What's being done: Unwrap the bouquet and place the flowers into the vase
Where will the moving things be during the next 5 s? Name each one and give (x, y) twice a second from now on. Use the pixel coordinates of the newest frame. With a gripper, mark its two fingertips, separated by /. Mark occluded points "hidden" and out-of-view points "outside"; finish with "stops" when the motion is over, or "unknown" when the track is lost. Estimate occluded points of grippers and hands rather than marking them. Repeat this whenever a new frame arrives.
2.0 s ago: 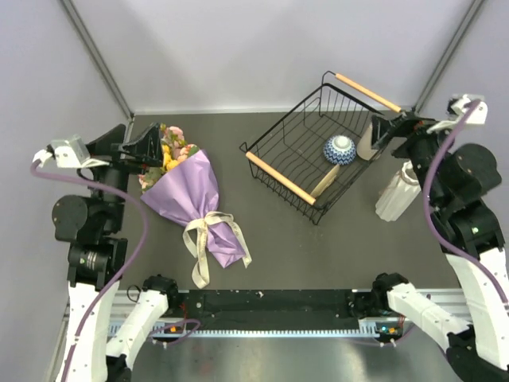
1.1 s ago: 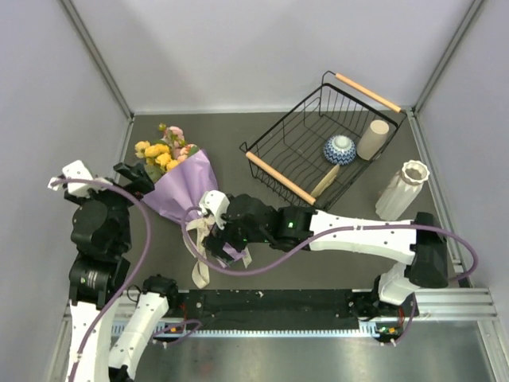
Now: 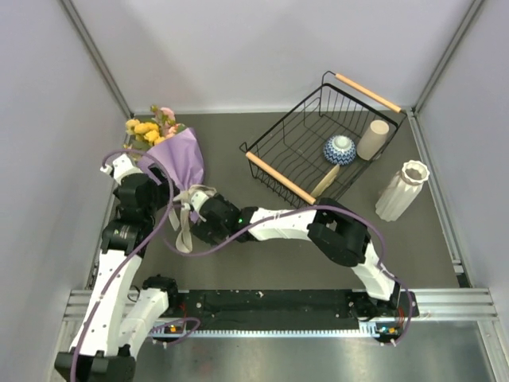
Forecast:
robot's left gripper: (148, 196)/(170, 181) (151, 220)/(159, 197) (165, 219)/(168, 208) (168, 217)/(172, 207) (170, 209)/(170, 209) (168, 204)/(169, 203) (158, 203)/(165, 196) (160, 201)/(175, 189) (168, 196)/(173, 183) (166, 193)/(169, 183) (168, 184)/(168, 184)
robot's right gripper: (208, 235)/(223, 214) (206, 230)/(221, 210) (202, 186)/(216, 175) (207, 192)/(214, 183) (207, 192)/(213, 185) (211, 199)/(219, 191) (210, 198)/(218, 191) (209, 200)/(217, 192) stops

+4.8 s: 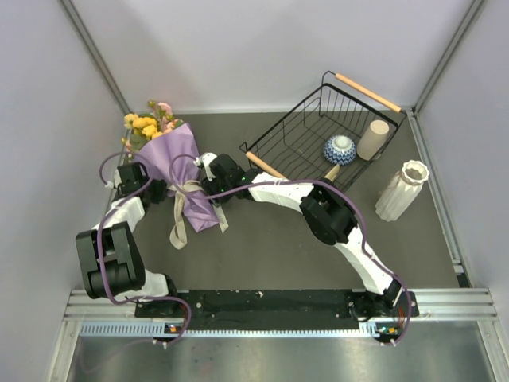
purple and pink wrapping paper: (174, 170) (174, 170) (174, 170) (174, 170) (174, 171) (170, 172) (167, 172) (162, 173) (165, 173) (165, 178) (165, 180)
cream ribbon: (186, 204) (186, 204) (186, 204) (186, 204) (185, 201) (181, 196) (178, 191) (181, 187) (188, 184) (193, 188) (193, 191)
robot's left gripper: (168, 188)/(169, 185) (171, 186)/(171, 186) (176, 188)/(176, 188) (176, 187)/(176, 187) (167, 183)/(167, 183) (151, 177)/(151, 177) (143, 177)/(143, 177) (132, 178)/(132, 178) (136, 180)/(136, 180) (134, 180)/(134, 180) (120, 171)/(120, 171)
robot's right gripper: (211, 202)/(218, 195) (212, 200)/(219, 193) (208, 197)/(214, 191) (210, 195)/(211, 194) (215, 184)/(215, 184) (221, 172)/(221, 172) (233, 170)/(233, 170) (246, 167)/(246, 167) (257, 164)/(257, 164) (268, 164)/(268, 164) (265, 163)/(265, 163)

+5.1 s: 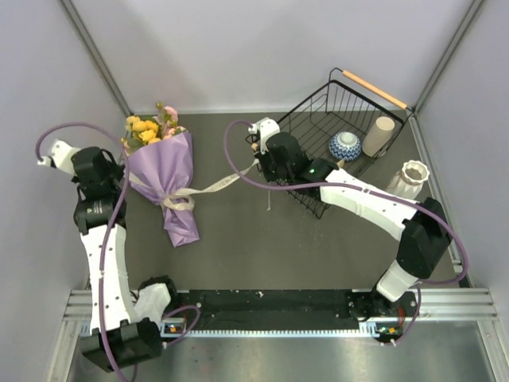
cream ribbon: (192, 191) (183, 199) (181, 204) (186, 207) stops
robot's left gripper: (109, 165)/(109, 165) (73, 150)/(73, 150) (61, 203)/(77, 176) (133, 204)/(150, 188) (151, 216)/(151, 216) (177, 227)/(177, 227) (161, 203)/(165, 197) (163, 202)/(164, 200) (165, 199)/(165, 198) (170, 203)/(170, 203) (172, 205)/(172, 205)
robot's right gripper: (263, 165)/(263, 165) (259, 167)/(259, 167) (251, 172)/(251, 172) (235, 184)/(250, 171) (207, 203)/(221, 189) (203, 207)/(216, 194) (189, 198)/(200, 187) (175, 197)/(182, 194) (171, 197)/(175, 196) (175, 199)/(179, 199) (176, 201)/(177, 201)

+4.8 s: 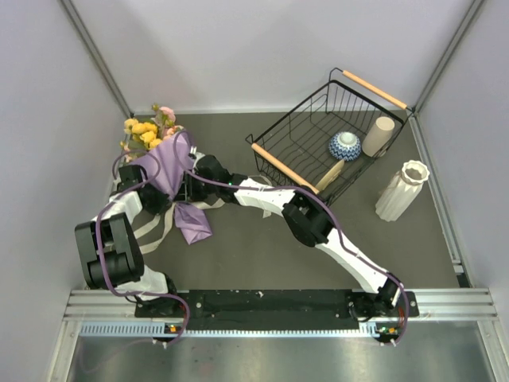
cream ribbon: (186, 211) (186, 211) (186, 210) (186, 210) (186, 210) (186, 210) (186, 210) (186, 210) (186, 209) (188, 206) (195, 201)
robot's right gripper: (175, 200)/(179, 200) (177, 201)/(177, 201) (178, 195)/(178, 195) (172, 192)/(174, 192) (175, 198)/(180, 198) (178, 202)/(183, 202) (175, 200)/(179, 200) (175, 200)/(177, 200) (180, 201)/(180, 201) (179, 194)/(179, 194) (182, 176)/(182, 176)

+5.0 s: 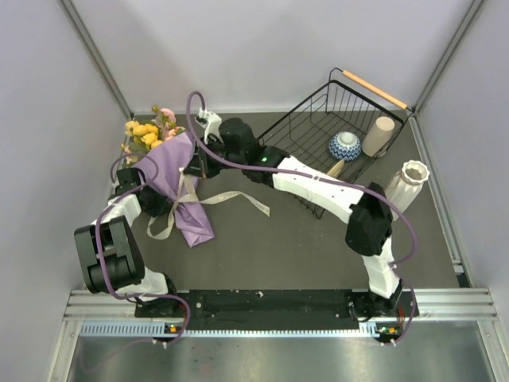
cream ribbon: (196, 201) (204, 177) (279, 158) (346, 157) (351, 196) (334, 217) (378, 197) (383, 202) (354, 218) (338, 226) (333, 236)
robot's left gripper: (171, 207)/(171, 206) (170, 208)/(171, 207) (171, 208)/(171, 206) (171, 207)/(172, 205) (170, 207)/(172, 203) (170, 197)/(175, 189) (177, 180)/(186, 172) (182, 175)/(192, 168) (184, 176)/(195, 169) stops
robot's right gripper: (184, 172)/(184, 172) (216, 134)/(216, 134) (337, 98)/(337, 98) (429, 102)/(429, 102) (455, 108)/(455, 108) (345, 128)/(345, 128) (473, 106)/(473, 106) outside (350, 135)/(350, 135) (387, 169)/(387, 169) (345, 216)/(345, 216)

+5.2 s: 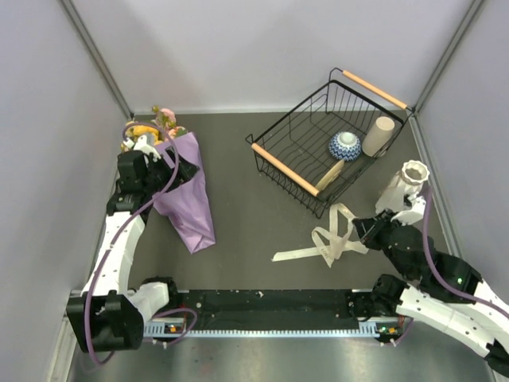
purple and pink wrapping paper: (178, 186) (179, 187) (179, 187) (187, 188) (195, 189) (200, 189) (200, 189) (200, 189) (200, 189) (196, 192) (189, 196)
robot's left gripper: (180, 177)/(198, 168) (165, 190)/(184, 176) (168, 208)/(186, 192) (159, 209)/(177, 193) (224, 193)/(239, 182) (162, 191)/(187, 179) (188, 205)/(207, 196) (194, 192)/(208, 190) (198, 196)/(206, 196) (168, 200)/(168, 200) (130, 244)/(145, 221)
robot's right gripper: (355, 219)/(357, 219) (336, 224)/(352, 225) (287, 220)/(303, 210) (275, 221)/(291, 208) (270, 216)/(287, 201) (214, 184)/(224, 176) (232, 202)/(235, 201) (247, 215)/(248, 214) (245, 207)/(247, 205) stops

